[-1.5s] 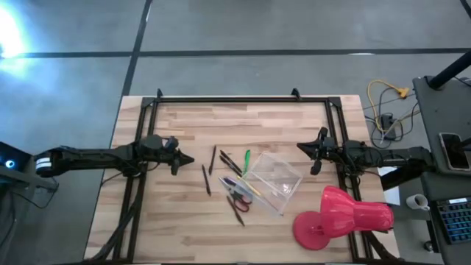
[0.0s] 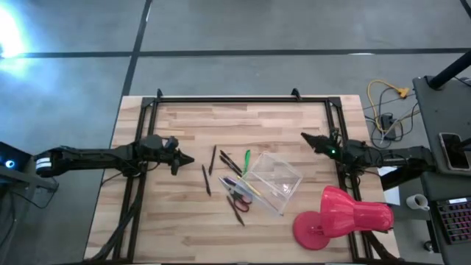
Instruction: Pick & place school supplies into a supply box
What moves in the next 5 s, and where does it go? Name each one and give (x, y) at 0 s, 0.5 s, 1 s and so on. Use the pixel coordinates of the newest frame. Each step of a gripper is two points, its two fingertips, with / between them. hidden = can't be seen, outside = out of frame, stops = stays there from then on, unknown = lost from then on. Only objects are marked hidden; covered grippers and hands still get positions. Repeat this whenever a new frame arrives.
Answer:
clear plastic supply box: (270, 183) (270, 183) (270, 183) (270, 183) (270, 183) (270, 183) (270, 183) (276, 184) (283, 185) stops
green pen: (247, 163) (247, 163) (247, 163) (247, 163) (247, 163) (246, 163) (246, 163) (245, 151) (244, 140) (259, 160) (277, 187)
robot's left gripper: (194, 160)/(194, 160) (194, 152)/(194, 152) (195, 149)/(195, 149) (196, 146)/(196, 146) (195, 146)/(196, 145) (195, 147)/(195, 147) stops
robot's right gripper: (301, 133)/(301, 133) (293, 128)/(293, 128) (276, 133)/(277, 133) (259, 142)/(260, 142) (250, 154)/(258, 150) (245, 161)/(251, 158) (244, 163)/(251, 159) (250, 156)/(251, 156) (236, 138)/(237, 138) (267, 156)/(267, 155) (286, 186)/(286, 186)

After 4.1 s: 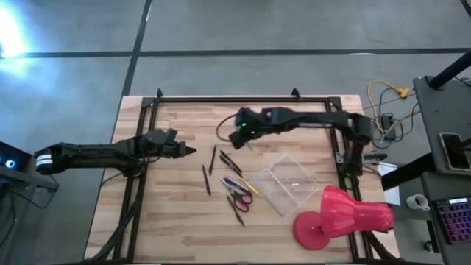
clear plastic supply box: (284, 185) (284, 185) (284, 185) (286, 185) (288, 188) (279, 177) (270, 166) (265, 159) stops
green pen: (244, 138) (262, 165) (280, 193) (280, 193) (277, 195) (270, 183) (262, 171) (257, 163) stops
yellow mechanical pencil: (249, 185) (249, 185) (249, 185) (249, 185) (249, 185) (243, 182) (237, 178) (233, 176) stops
orange pencil: (269, 204) (269, 204) (269, 204) (269, 204) (269, 204) (264, 198) (259, 192) (255, 188) stops
robot's left gripper: (195, 150)/(196, 150) (195, 150)/(196, 150) (195, 150)/(196, 150) (195, 151)/(196, 150) (194, 153)/(195, 153) (194, 153)/(195, 153) (195, 152)/(195, 152) (200, 153)/(200, 154) (201, 155)/(201, 156) (212, 157)/(213, 157) (209, 157)/(212, 159)
robot's right gripper: (243, 135)/(244, 135) (269, 165)/(269, 164) (284, 189)/(284, 189) (270, 198)/(271, 198) (263, 190)/(263, 190) (267, 167)/(267, 167) (256, 156)/(256, 156) (245, 152)/(246, 152) (245, 146)/(245, 146) (256, 152)/(257, 152) (275, 151)/(275, 151)

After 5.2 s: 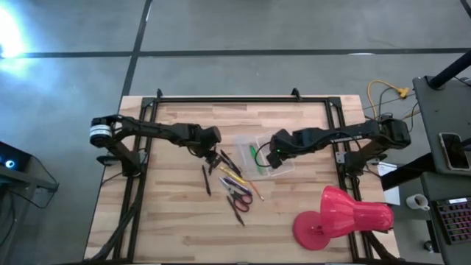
black pen: (213, 160) (213, 160) (208, 158) (216, 149) (228, 139) (232, 138) (233, 139) (236, 141) (240, 144) (250, 145) (256, 153)
robot's left gripper: (210, 154)/(215, 158) (210, 152)/(216, 156) (208, 157)/(209, 158) (212, 146)/(212, 146) (231, 131)/(231, 132) (256, 131)/(256, 131) (252, 134)/(252, 134) (233, 141)/(233, 142) (252, 137)/(252, 137) (256, 145)/(255, 145) (260, 160)/(260, 160)
robot's right gripper: (279, 153)/(281, 152) (276, 152)/(279, 149) (275, 151)/(279, 148) (272, 152)/(275, 150) (256, 156)/(257, 154) (288, 140)/(290, 140) (288, 144)/(290, 143) (285, 147)/(287, 146) (287, 143)/(289, 143) (291, 140)/(293, 140) (295, 141)/(297, 141)

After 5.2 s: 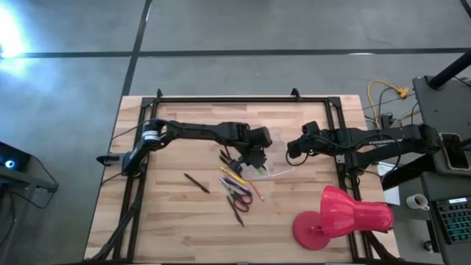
robot's left gripper: (258, 160)/(256, 162) (257, 152)/(255, 156) (240, 142)/(240, 145) (214, 147)/(215, 149) (202, 161)/(202, 162) (198, 172)/(198, 173) (197, 172)/(198, 173) stops
robot's right gripper: (295, 141)/(297, 141) (294, 148)/(296, 147) (285, 167)/(287, 165) (273, 196)/(274, 194) (253, 210)/(254, 208) (245, 213)/(248, 207) (246, 202)/(248, 196) (241, 208)/(244, 202) (240, 209)/(244, 204) (238, 209)/(242, 204) (241, 202)/(245, 197)

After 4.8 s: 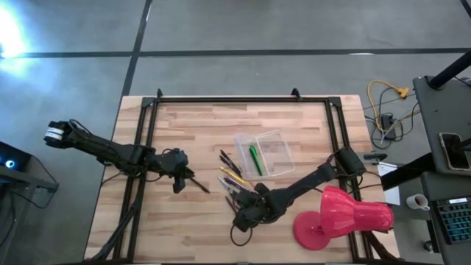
red-handled scissors: (236, 196) (236, 196) (237, 196) (237, 195) (235, 194) (239, 180) (248, 162) (241, 161) stops
robot's right gripper: (240, 207)/(244, 201) (241, 204)/(245, 198) (242, 206)/(246, 200) (246, 205)/(248, 203) (242, 210)/(244, 208) (240, 190)/(242, 189) (265, 166)/(267, 165) (245, 172)/(247, 171) (245, 177)/(250, 174) (246, 177)/(251, 172) (224, 185)/(228, 183)

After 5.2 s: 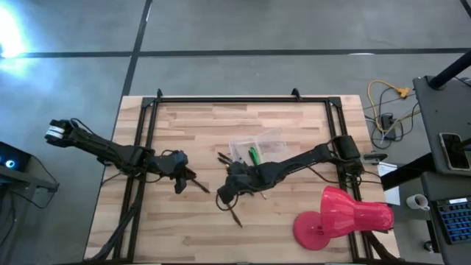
clear plastic supply box: (261, 155) (266, 147) (267, 145) (267, 144) (267, 144) (267, 144) (266, 144) (265, 144) (264, 144) (265, 136) (265, 135)
green pen: (256, 161) (263, 154) (266, 151) (266, 151) (266, 151) (266, 151) (265, 151) (261, 150) (261, 150) (266, 143) (267, 142)
black pen: (255, 163) (262, 156) (265, 153) (266, 153) (266, 153) (266, 153) (264, 153) (261, 152) (260, 152) (266, 145) (267, 144)
red-handled scissors: (243, 164) (254, 163) (258, 161) (258, 160) (258, 160) (258, 160) (256, 160) (252, 160) (251, 160) (261, 153) (261, 152)
yellow mechanical pencil: (238, 172) (245, 171) (251, 171) (252, 171) (252, 171) (252, 171) (249, 171) (241, 173) stops
orange pencil: (257, 188) hidden (280, 177) (280, 177) hidden hidden hidden (258, 185) (258, 185) hidden hidden
robot's right gripper: (226, 187)/(230, 184) (246, 182)/(249, 180) (261, 183)/(264, 180) (285, 205)/(288, 202) (298, 184)/(298, 185) (288, 173)/(288, 173) (276, 171)/(277, 171) (254, 184)/(255, 184) (245, 178)/(245, 178) (262, 169)/(262, 168) (262, 181)/(262, 181)

